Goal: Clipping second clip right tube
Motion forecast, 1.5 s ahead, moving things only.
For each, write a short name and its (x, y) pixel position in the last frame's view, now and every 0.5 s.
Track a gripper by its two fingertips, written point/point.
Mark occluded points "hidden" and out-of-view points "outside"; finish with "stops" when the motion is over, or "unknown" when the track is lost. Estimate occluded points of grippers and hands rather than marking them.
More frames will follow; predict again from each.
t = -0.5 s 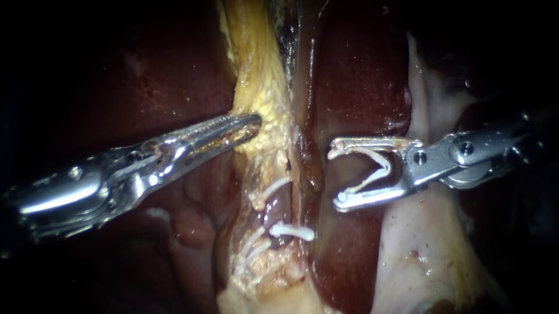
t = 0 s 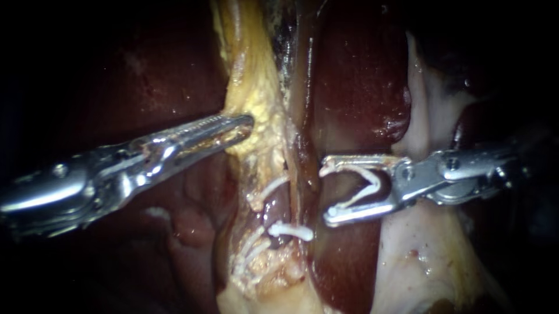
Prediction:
white surgical clip: (353, 188) (312, 216) (292, 214) (283, 213)
yellow gallbladder tissue: (256, 82) (235, 80) stops
left gripper: (252, 120)/(250, 132) (210, 123)/(207, 138) stops
right gripper: (323, 161)/(327, 220) (285, 194)/(286, 243) (266, 194)/(265, 239) (258, 206)/(256, 227)

